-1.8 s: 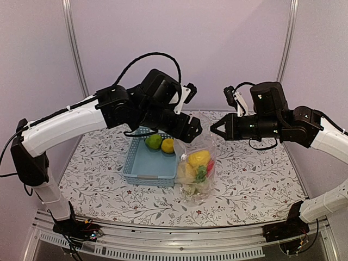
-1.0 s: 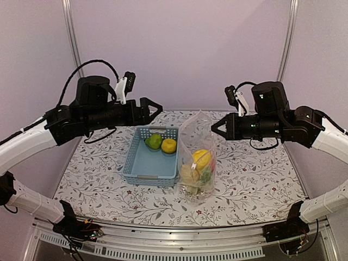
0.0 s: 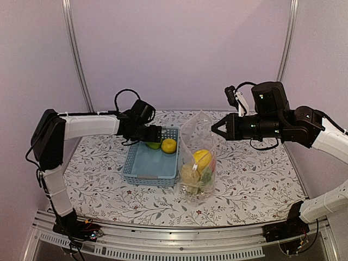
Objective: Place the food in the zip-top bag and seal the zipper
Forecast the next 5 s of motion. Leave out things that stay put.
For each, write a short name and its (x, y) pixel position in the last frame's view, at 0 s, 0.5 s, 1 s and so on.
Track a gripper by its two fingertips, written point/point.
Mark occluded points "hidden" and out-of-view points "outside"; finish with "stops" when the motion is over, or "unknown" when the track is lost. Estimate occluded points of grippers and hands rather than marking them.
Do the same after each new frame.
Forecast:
green pear: (154, 141) (154, 141) (154, 141) (153, 141) (150, 132) (153, 130) (172, 106) (197, 121) (199, 127) (194, 136) (194, 142)
robot's left gripper: (142, 136)/(160, 137) (146, 135)/(161, 136) (147, 138)/(161, 140) (147, 138)/(160, 140) (143, 130)/(155, 131) (144, 130)/(156, 130) (165, 103)/(173, 103) (201, 120)/(209, 122) (195, 124)/(204, 126) (189, 133)/(200, 134) (187, 124)/(202, 127)
robot's right gripper: (213, 128)/(213, 128) (213, 129)/(213, 129) (213, 129)/(213, 129) (213, 129)/(213, 129) (213, 129)/(213, 129) (212, 130)/(212, 130) (207, 133)/(207, 133) (208, 132)/(208, 132) (213, 129)/(213, 129) stops

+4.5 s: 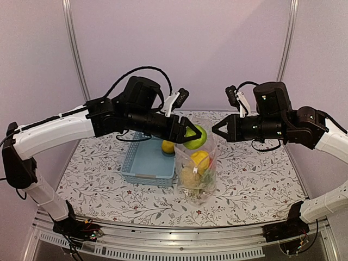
green pear: (194, 137) (194, 143) (193, 148) (192, 152) stops
robot's left gripper: (188, 133)/(199, 135) (187, 125)/(202, 127) (187, 126)/(205, 130) (188, 116)/(205, 120) (148, 123)/(165, 119) (152, 141)/(165, 137) (157, 146)/(170, 141) (158, 147)/(170, 143) (161, 145)/(171, 141) (157, 142)/(165, 138) (155, 143)/(167, 137)

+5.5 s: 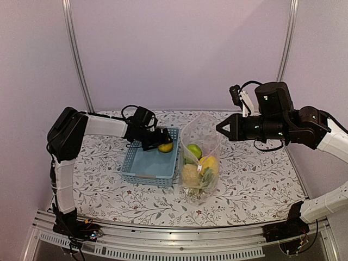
clear zip-top bag: (200, 158) (200, 158) (200, 158) (199, 159) (199, 159) (198, 160) (198, 160) (200, 158) (215, 142) (212, 144) (209, 144)
green pear: (193, 152) (193, 152) (193, 152) (193, 153) (192, 153) (191, 154) (191, 154) (191, 154) (206, 145) (202, 143) (200, 142)
round yellow citrus fruit: (165, 145) (165, 145) (159, 143) (164, 132) (177, 115) (193, 127) (194, 156) (195, 175) (218, 164) (209, 163) (205, 162)
robot's left gripper: (156, 147)/(172, 141) (158, 147)/(172, 144) (156, 148)/(169, 145) (147, 132)/(159, 129) (166, 113)/(178, 115) (189, 121)/(202, 129) (187, 125)/(203, 136) (179, 112)/(197, 123) (159, 118)/(177, 125) (170, 142)/(188, 143) (185, 152)/(201, 150)
robot's right gripper: (217, 128)/(217, 128) (217, 128)/(217, 128) (217, 128)/(217, 128) (217, 128)/(217, 128) (216, 128)/(216, 128) (215, 129)/(215, 129) (215, 129)/(215, 129) (216, 126)/(216, 126) (221, 109)/(221, 109) (218, 111)/(218, 111) (213, 111)/(213, 111)

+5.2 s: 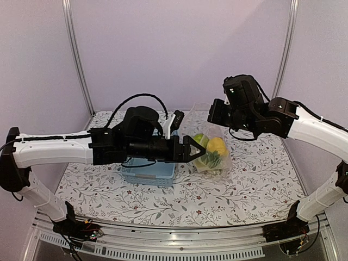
clear zip-top bag: (208, 145) (208, 145) (207, 145) (204, 150) (199, 158) (196, 166) (198, 170) (207, 181) (228, 211) (229, 216) (230, 216)
green pear: (200, 142) (199, 142) (198, 141) (198, 144) (195, 154) (193, 162) (195, 164) (206, 172) (233, 193) (243, 201) (243, 202)
round yellow citrus fruit: (203, 162) (201, 162) (199, 159) (195, 156) (188, 164) (183, 172) (182, 175) (194, 192) (233, 227) (247, 235) (247, 235)
robot's left gripper: (190, 154)/(205, 152) (189, 151)/(204, 150) (190, 152)/(196, 152) (192, 141)/(193, 142) (191, 145)/(192, 146) (184, 149)/(185, 150) (180, 147)/(183, 151) (170, 148)/(184, 163) (181, 168)/(196, 187) (183, 177)/(200, 192) (175, 199)/(192, 209)
robot's right gripper: (211, 112)/(211, 112) (208, 114)/(208, 114) (206, 115)/(210, 115) (206, 105)/(225, 106) (217, 113)/(237, 114) (217, 127)/(233, 127) (220, 133)/(222, 132) (224, 126)/(225, 126) (223, 132)/(225, 132) (237, 150)/(246, 151) (242, 153)/(252, 155)

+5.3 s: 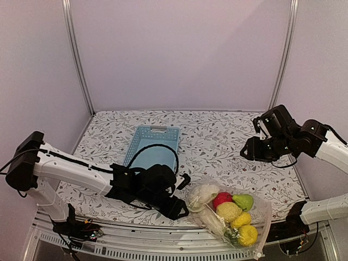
clear zip-top bag: (230, 216) (229, 215) (216, 211) (199, 200) (191, 194) (191, 194) (191, 194) (190, 192) (194, 178) (198, 180) (198, 180)
green pear: (244, 202) (244, 202) (232, 201) (214, 194) (207, 189) (207, 189) (207, 189) (207, 189) (207, 175) (211, 179) (211, 180)
round yellow citrus fruit: (247, 235) (245, 235) (223, 233) (195, 220) (185, 213) (185, 213) (185, 213) (184, 214) (198, 192) (209, 195) (209, 196)
blue plastic basket: (151, 156) (151, 156) (151, 155) (146, 146) (143, 140) stops
robot's left gripper: (179, 209)/(188, 214) (184, 207)/(184, 207) (175, 185)/(175, 185) (165, 166)/(165, 166) (155, 154)/(168, 153) (143, 158)/(159, 155) (136, 161)/(154, 157) (135, 159)/(153, 157) (141, 144)/(156, 149) (158, 152)/(166, 174) (172, 171)/(176, 190)
robot's right gripper: (242, 153)/(252, 155) (242, 152)/(252, 154) (242, 152)/(252, 154) (230, 173)/(243, 173) (222, 196)/(234, 193) (208, 216)/(219, 201) (205, 225)/(213, 205) (204, 211)/(207, 204) (207, 169)/(207, 168) (201, 155)/(201, 155) (202, 154)/(202, 154)

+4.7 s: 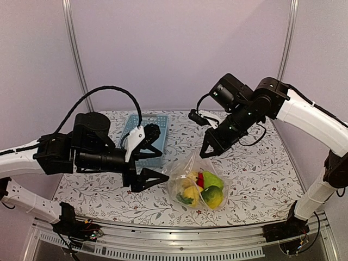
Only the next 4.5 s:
round yellow citrus fruit: (212, 197) (208, 195) (207, 195) (209, 194) (212, 188) (210, 181) (205, 182) stops
robot's left gripper: (162, 156)/(168, 180) (171, 172)/(176, 189) (173, 171)/(177, 181) (175, 176)/(175, 176) (180, 160)/(180, 160) (180, 146)/(180, 146) (177, 149)/(177, 149) (176, 149)/(176, 149) (176, 149)/(176, 149) (174, 147)/(176, 154)
robot's right gripper: (202, 156)/(202, 156) (201, 154)/(201, 154) (201, 154)/(201, 154) (201, 154)/(201, 154) (201, 148)/(210, 146) (217, 130)/(225, 121) (188, 147)/(192, 136) (183, 150)/(185, 143) (179, 148)/(181, 145) (179, 146)/(180, 145)

